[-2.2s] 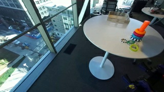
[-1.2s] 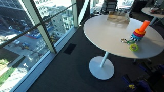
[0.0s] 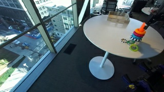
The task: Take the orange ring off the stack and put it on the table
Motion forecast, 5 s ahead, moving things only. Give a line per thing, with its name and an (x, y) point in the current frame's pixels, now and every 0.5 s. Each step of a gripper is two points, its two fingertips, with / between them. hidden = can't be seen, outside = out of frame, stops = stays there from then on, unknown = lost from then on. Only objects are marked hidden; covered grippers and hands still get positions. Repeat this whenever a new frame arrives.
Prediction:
gripper: (157, 29)/(145, 30) (157, 29)/(144, 29) (156, 27)/(143, 27) (153, 26)/(141, 26) (152, 26)/(140, 26) (149, 31)/(138, 30) (149, 33)/(138, 31) (149, 34)/(138, 31) (147, 35)/(136, 33) (145, 34)/(135, 32) (145, 34)/(134, 32)

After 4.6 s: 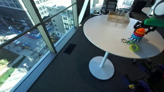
orange ring: (141, 31) (140, 31) (140, 31) (141, 31) (141, 31) (141, 31) (142, 29) (143, 26) (145, 23) (146, 19) (135, 20)
gripper: (145, 34)/(135, 32) (145, 34)/(135, 32) (145, 34)/(135, 33) (146, 34)/(135, 33) (145, 34)/(135, 33) (145, 34)/(136, 32) (145, 33)/(136, 31) (146, 30)/(137, 28) (148, 27)/(139, 25) (150, 22)/(142, 20) (147, 21)/(139, 19)

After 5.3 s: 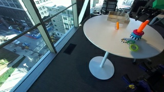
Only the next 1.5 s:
orange ring: (118, 26) (109, 26) (113, 25) (112, 25)
gripper: (143, 22)/(136, 21) (145, 25)/(134, 24) (151, 29)/(139, 29) (163, 26)/(150, 27)

